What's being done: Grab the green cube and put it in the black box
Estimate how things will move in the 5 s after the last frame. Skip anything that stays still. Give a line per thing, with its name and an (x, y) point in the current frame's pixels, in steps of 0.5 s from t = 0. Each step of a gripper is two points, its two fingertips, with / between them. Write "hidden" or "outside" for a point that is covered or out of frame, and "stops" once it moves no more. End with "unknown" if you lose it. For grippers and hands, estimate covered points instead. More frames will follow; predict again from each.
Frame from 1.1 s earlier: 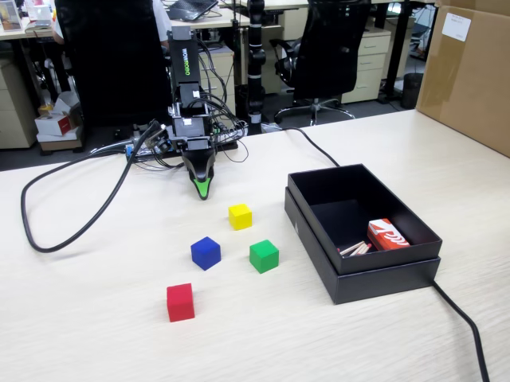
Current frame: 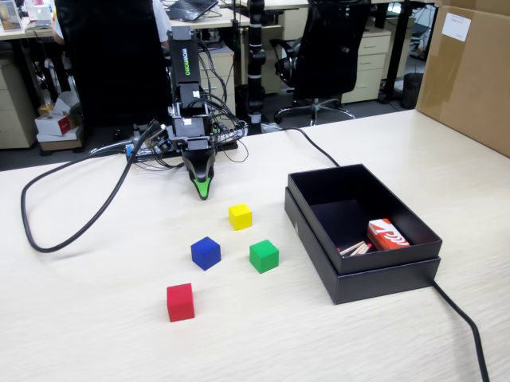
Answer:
green cube: (264, 256) (264, 256) (264, 256) (264, 256) (264, 256) (264, 256) (264, 256) (264, 256) (262, 255) (259, 253) (312, 150)
black robot gripper: (204, 199)/(202, 182) (204, 199)/(202, 182) (204, 199)/(202, 182) (205, 197)/(203, 180) (204, 185)/(205, 174) (229, 165)/(245, 152) (254, 219)/(277, 223) (258, 251)/(282, 265) (258, 254)/(277, 269) (254, 255)/(265, 267) (305, 162)/(326, 159)

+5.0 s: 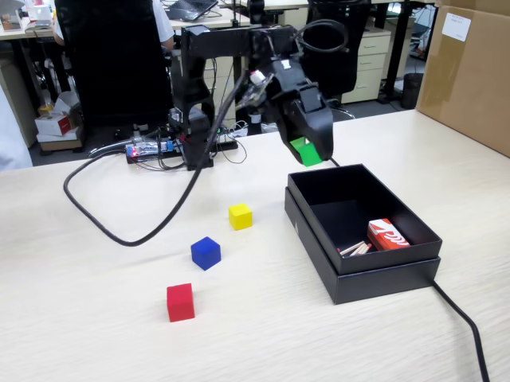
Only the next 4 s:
green cube: (312, 150) (322, 190) (327, 210) (327, 217) stops
black robot gripper: (305, 162)/(326, 159) (316, 196)/(334, 195) (320, 212)/(342, 210) (318, 216)/(351, 211) (313, 186)/(350, 177) (261, 179)/(280, 168) (210, 182)/(211, 169) (209, 192)/(209, 173) (208, 201)/(206, 175)

